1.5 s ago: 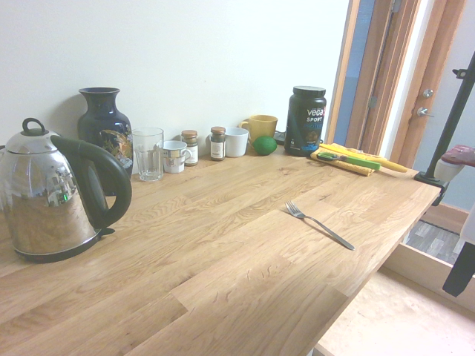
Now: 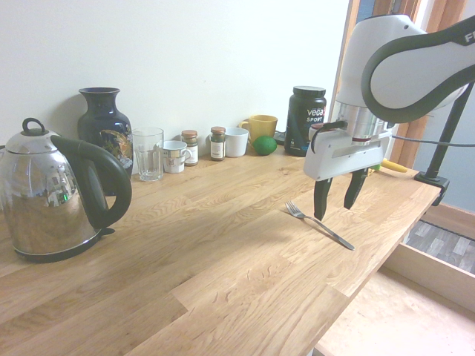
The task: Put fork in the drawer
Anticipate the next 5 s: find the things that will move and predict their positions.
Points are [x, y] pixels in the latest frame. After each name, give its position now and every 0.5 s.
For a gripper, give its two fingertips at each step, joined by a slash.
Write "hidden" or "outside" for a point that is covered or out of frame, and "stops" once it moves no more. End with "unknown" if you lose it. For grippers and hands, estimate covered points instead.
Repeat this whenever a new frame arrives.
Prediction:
silver metal fork: [319, 224] [319, 224] [319, 224] [319, 224] [320, 224] [322, 222] [320, 220] [324, 208] [352, 204] [415, 223] [469, 261]
white robot gripper with black fingers: [318, 220]/[347, 208] [309, 224]/[337, 213] [304, 225]/[332, 214] [307, 226]/[328, 218] [313, 224]/[324, 219] [316, 223]/[319, 221] [313, 221]/[317, 219] [316, 210]/[320, 208] [341, 207]/[345, 205] [401, 226]/[406, 224] [459, 263]/[464, 262]

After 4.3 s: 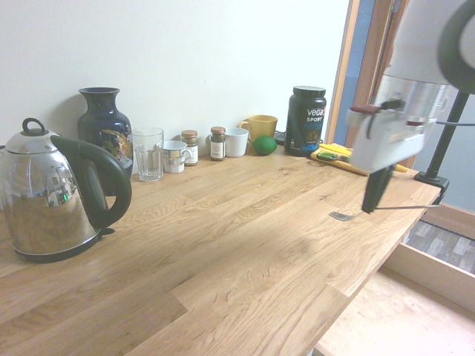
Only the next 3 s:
silver metal fork: [381, 210] [466, 243] [474, 289] [463, 337] [454, 351] [446, 355] [443, 355]
white robot gripper with black fingers: [367, 213]/[371, 211] [453, 246]/[458, 245] [468, 289]/[474, 288] [452, 339]/[456, 337] [444, 351]/[448, 350] [436, 355]/[446, 355] [428, 355]/[451, 355]

